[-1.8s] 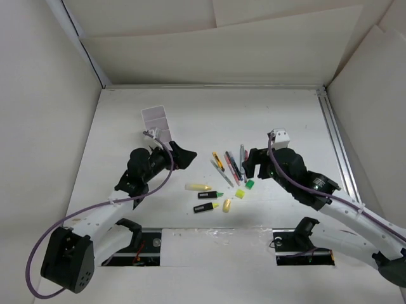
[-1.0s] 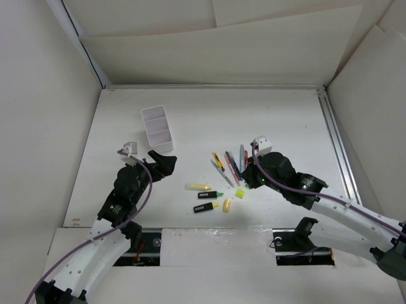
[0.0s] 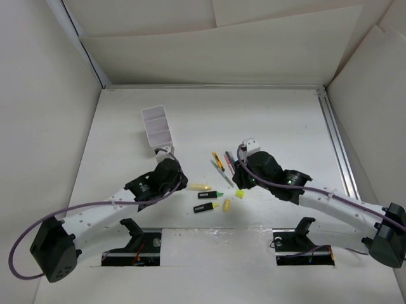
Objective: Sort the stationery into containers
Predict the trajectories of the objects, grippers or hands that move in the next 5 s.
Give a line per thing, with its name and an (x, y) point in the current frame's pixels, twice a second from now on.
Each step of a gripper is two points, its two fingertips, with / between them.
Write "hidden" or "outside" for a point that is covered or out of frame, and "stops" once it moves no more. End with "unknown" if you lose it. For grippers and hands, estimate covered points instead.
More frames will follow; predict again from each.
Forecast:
pale yellow highlighter: (198, 187) (198, 187) (198, 187) (198, 187) (193, 164) (195, 168) (196, 170) (197, 170) (197, 170) (190, 165) (190, 166)
left gripper: (187, 184)/(178, 174) (181, 172)/(161, 162) (175, 167)/(149, 157) (176, 170)/(149, 160) (187, 170)/(159, 158) (192, 164)/(164, 153) (195, 161)/(167, 150) (196, 161)/(177, 156) (197, 161)/(189, 164) (186, 154)/(180, 160) (185, 154)/(179, 160)
right gripper: (241, 189)/(233, 179) (217, 191)/(211, 179) (202, 192)/(198, 181) (201, 186)/(198, 177) (199, 173)/(199, 167) (202, 176)/(205, 172) (204, 178)/(207, 174) (203, 180)/(207, 170) (202, 182)/(206, 165) (222, 184)/(229, 169) (234, 198)/(235, 178)

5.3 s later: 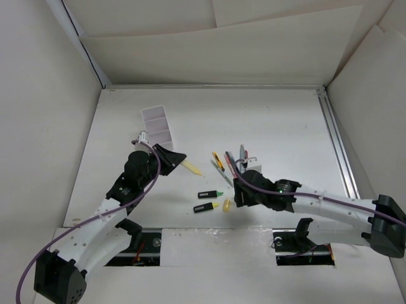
pale yellow highlighter: (190, 167) (190, 167) (189, 167) (188, 167) (188, 167) (188, 167) (188, 167) (188, 168) (191, 171) (197, 175) (198, 175)
pale yellow highlighter cap: (226, 205) (226, 205) (226, 205) (226, 205) (226, 205) hidden hidden hidden hidden (217, 193) (212, 194)
left gripper: (187, 155)/(180, 161) (186, 155)/(179, 161) (185, 155)/(179, 161) (185, 155)/(178, 161) (185, 155)/(178, 161) (184, 156)/(178, 161) (184, 156)/(178, 161) (184, 156)/(178, 161) (189, 160)/(183, 164) (195, 163)/(188, 167) (196, 162)/(190, 167)
right gripper: (238, 206)/(235, 182) (234, 205)/(228, 184) (230, 204)/(222, 185) (229, 203)/(224, 185) (232, 201)/(228, 191) (225, 219)/(221, 202) (223, 216)/(223, 202) (228, 213)/(226, 203) (227, 208)/(226, 201) (217, 198)/(221, 194) (212, 199)/(216, 194)

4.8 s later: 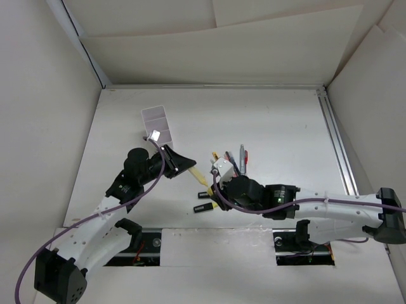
pale yellow highlighter cap: (213, 194) (211, 194) (211, 193) (211, 193) (207, 188) (207, 185) (206, 183) hidden hidden hidden hidden
right gripper: (213, 199)/(217, 194) (211, 198)/(216, 194) (211, 198)/(216, 193) (211, 197)/(216, 193) (209, 194)/(214, 189) (209, 191)/(213, 187) (208, 188)/(212, 184) (205, 184)/(209, 180) (202, 181)/(207, 177) (202, 181)/(207, 177) (201, 187)/(200, 175)

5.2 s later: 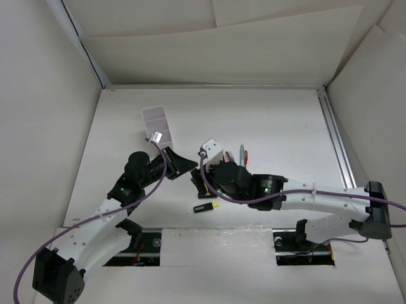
pale yellow highlighter: (199, 177) (189, 159) (173, 131) (166, 117) hidden hidden hidden hidden hidden (154, 118) (154, 118)
pale yellow highlighter cap: (206, 188) (196, 167) (178, 135) (169, 120) hidden hidden hidden hidden hidden hidden hidden
left gripper: (198, 164)/(191, 168) (185, 149)/(180, 153) (167, 124)/(164, 129) (163, 112)/(160, 116) (156, 109)/(152, 112) (153, 108)/(149, 111) (153, 108)/(143, 106) (154, 109)/(129, 98) (163, 134)/(142, 123) (173, 160)/(151, 148) (170, 159)/(142, 148)
right gripper: (200, 194)/(193, 173) (215, 198)/(206, 178) (236, 204)/(225, 186) (237, 207)/(225, 190) (237, 209)/(224, 192) (235, 210)/(222, 193) (233, 210)/(220, 194) (238, 211)/(223, 193) (234, 214)/(222, 196) (221, 219)/(209, 200) (213, 220)/(196, 202)

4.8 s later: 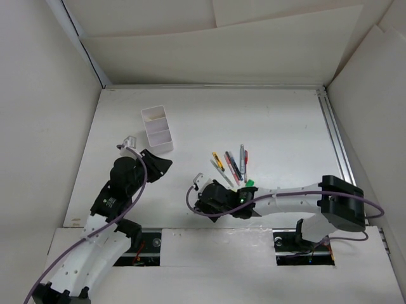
black highlighter with yellow tip: (206, 207) (206, 207) (206, 207) (204, 204) (203, 201) (203, 199) (202, 197) (202, 195) (202, 193) (201, 191) (201, 189)
left gripper: (172, 161)/(145, 149) (167, 153)/(135, 146) (167, 154)/(136, 145) (168, 154)/(137, 145) (169, 155)/(139, 146) (171, 156)/(142, 147) (172, 156)/(145, 149) (174, 157)/(148, 150) (175, 157)/(151, 151) (177, 158)/(154, 152) (178, 158)/(157, 154)
right gripper: (214, 222)/(197, 203) (211, 218)/(193, 200) (214, 219)/(195, 203) (204, 209)/(202, 200) (204, 206)/(202, 197) (205, 205)/(202, 195) (205, 203)/(203, 194) (205, 202)/(204, 193) (205, 200)/(204, 192) stops

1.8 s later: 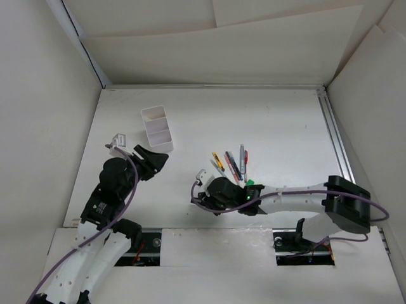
black highlighter with yellow tip: (203, 201) (203, 199) (202, 198) (202, 196) (202, 194) (201, 192) (201, 190) (201, 188) (200, 186) (200, 184) (200, 182)
left gripper: (169, 155)/(138, 146) (170, 156)/(141, 147) (172, 156)/(144, 148) (173, 157)/(147, 149) (175, 157)/(150, 151) (176, 157)/(153, 152) (178, 158)/(156, 153) (179, 158)/(159, 154) (181, 159)/(162, 156) (182, 159)/(165, 157) (184, 160)/(168, 158)
right gripper: (204, 206)/(202, 197) (204, 205)/(202, 196) (205, 204)/(203, 195) (205, 202)/(203, 193) (205, 201)/(204, 192) (205, 199)/(205, 191) (205, 198)/(205, 190) (206, 196)/(206, 188) (206, 195)/(206, 187) stops

